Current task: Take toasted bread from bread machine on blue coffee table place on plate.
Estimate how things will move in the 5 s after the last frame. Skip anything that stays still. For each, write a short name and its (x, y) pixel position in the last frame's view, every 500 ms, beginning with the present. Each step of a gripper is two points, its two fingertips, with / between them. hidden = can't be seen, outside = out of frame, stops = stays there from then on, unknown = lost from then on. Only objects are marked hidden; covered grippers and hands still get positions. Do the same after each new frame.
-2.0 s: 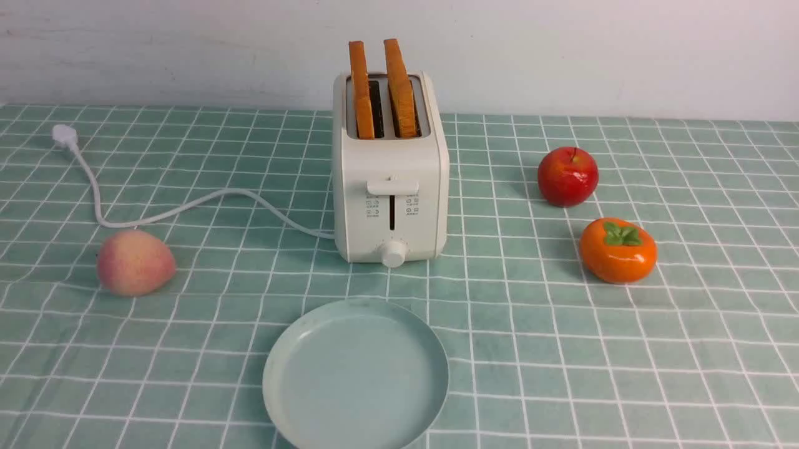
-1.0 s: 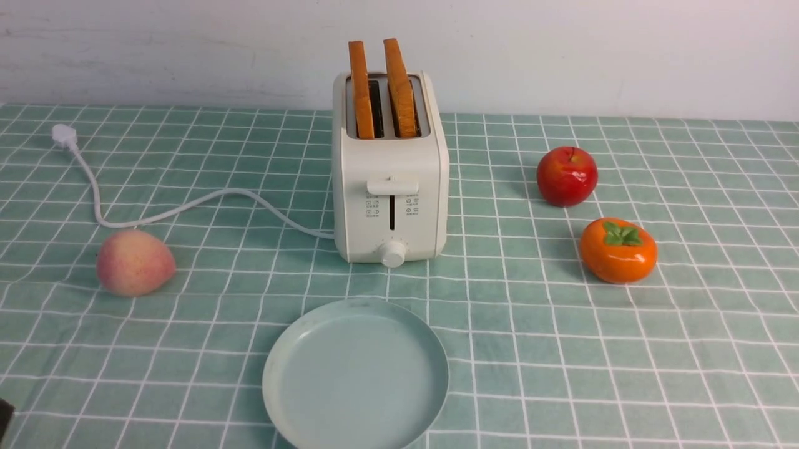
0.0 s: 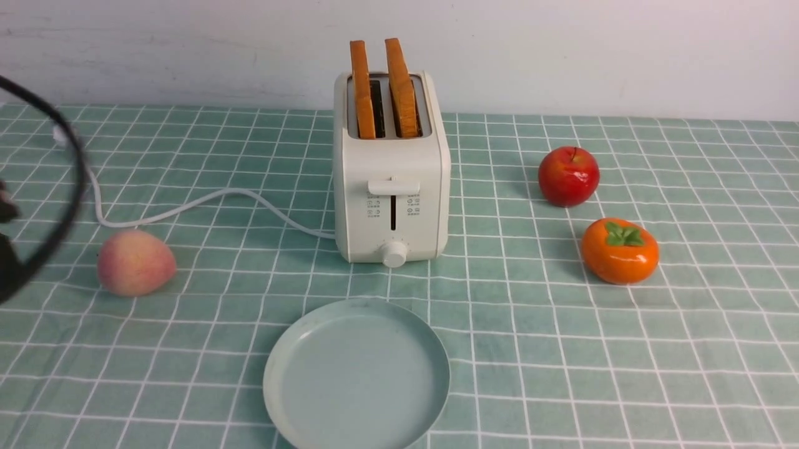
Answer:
toast slice: (362, 96) (362, 96) (362, 96) (360, 84) (359, 126) (366, 277) (369, 351) (367, 373) stops
pale blue plate: (356, 374) (356, 374) (356, 374) (356, 374) (356, 374) (356, 374) (362, 374) (372, 373) stops
robot's left gripper: outside (277, 173)/(277, 173) (347, 86)/(366, 80) (353, 88)/(376, 82) outside (337, 247)/(341, 246) (346, 326)/(352, 323) (277, 352)/(313, 347) (212, 338)/(212, 338) (155, 417)/(155, 417) (158, 420)/(158, 420)
robot's right gripper: outside outside outside outside outside outside outside outside (549, 131)/(563, 129) (413, 81)/(459, 73) (389, 97)/(428, 88)

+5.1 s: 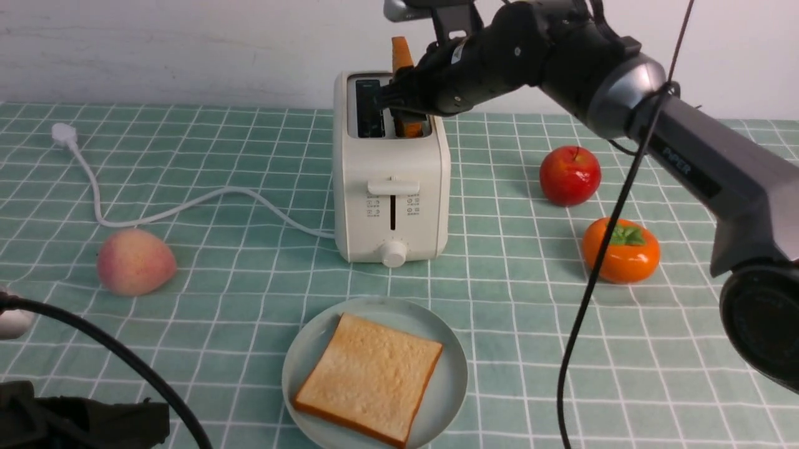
toast slice: (406, 92) (389, 178) (372, 264) (368, 319) (384, 325) (401, 331) (412, 337) stops
robot's left gripper: (158, 420)/(158, 420) (156, 415)/(156, 415) (153, 398)/(153, 398) (153, 401)/(153, 401) (153, 402)/(153, 402) (153, 402)/(153, 402) (153, 402)/(153, 402) (151, 387)/(151, 387) (151, 392)/(151, 392) (40, 382)/(41, 383) (27, 378)/(29, 379)
robot's right gripper: (395, 106)/(421, 100) outside (419, 223)/(429, 221) (377, 292)/(387, 293) (394, 297)/(406, 299) (423, 289)/(465, 286) (609, 84)/(644, 77) outside outside stops

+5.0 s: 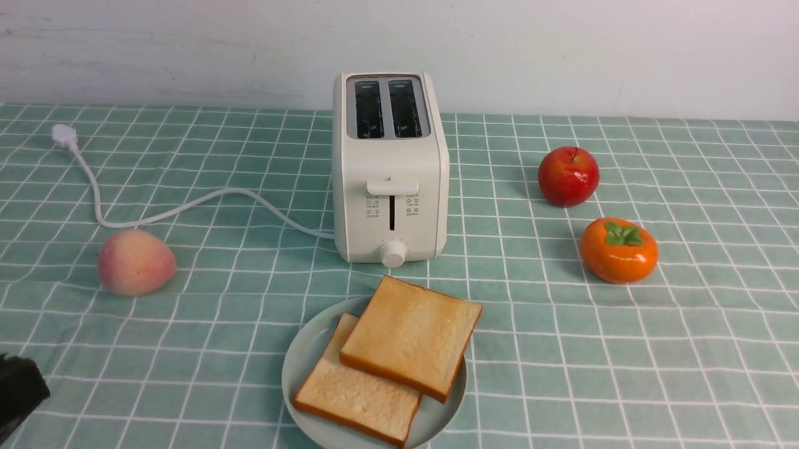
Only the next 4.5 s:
robot's left gripper: (27, 378)/(29, 379) outside outside outside outside stops

